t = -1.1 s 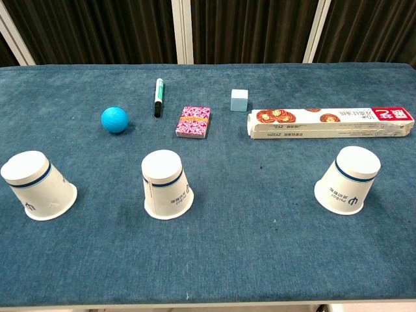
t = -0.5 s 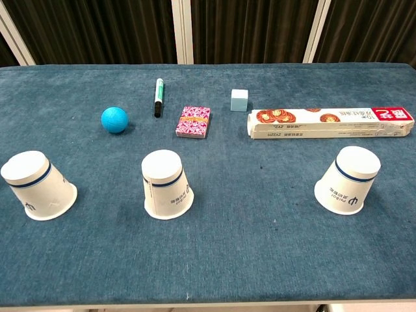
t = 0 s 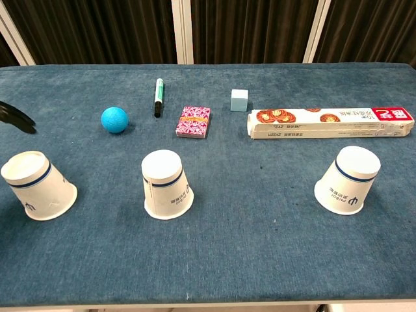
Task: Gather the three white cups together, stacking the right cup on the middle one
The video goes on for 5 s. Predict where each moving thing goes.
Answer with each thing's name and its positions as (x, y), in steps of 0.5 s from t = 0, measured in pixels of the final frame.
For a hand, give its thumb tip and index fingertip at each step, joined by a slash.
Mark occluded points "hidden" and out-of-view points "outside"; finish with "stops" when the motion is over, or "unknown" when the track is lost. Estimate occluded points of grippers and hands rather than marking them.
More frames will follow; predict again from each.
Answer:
white paper cup: (40, 185) (39, 186) (51, 180) (86, 175) (129, 181) stops
white paper cup: (166, 185) (166, 185) (166, 185) (170, 185) (181, 185) stops
white paper cup: (347, 181) (347, 181) (347, 181) (347, 181) (347, 181) (347, 181) (347, 181) (347, 181) (347, 181) (333, 154) (205, 125)
left robot hand: (0, 194)/(34, 132) (6, 195)/(43, 151) (27, 185)/(51, 149) (63, 178)/(86, 143) (109, 184)/(132, 150) (106, 187)/(135, 143) (70, 179)/(104, 119) (18, 158)/(42, 93) (0, 156)/(12, 89) outside outside
right robot hand: outside outside outside outside outside outside outside (404, 176)/(350, 124) (372, 184)/(328, 147) (358, 154)/(321, 126) (229, 120)/(186, 89)

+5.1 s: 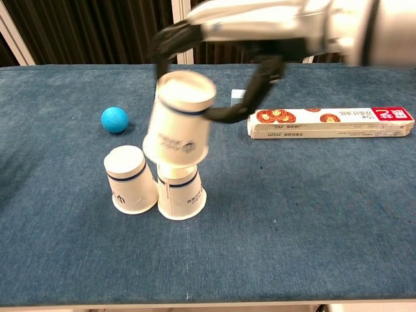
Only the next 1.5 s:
white paper cup: (179, 120) (138, 133) (140, 136) (140, 138)
right robot hand: (203, 114)/(159, 81) (153, 128)/(114, 100) (154, 131)/(116, 104) (155, 120)/(104, 83)

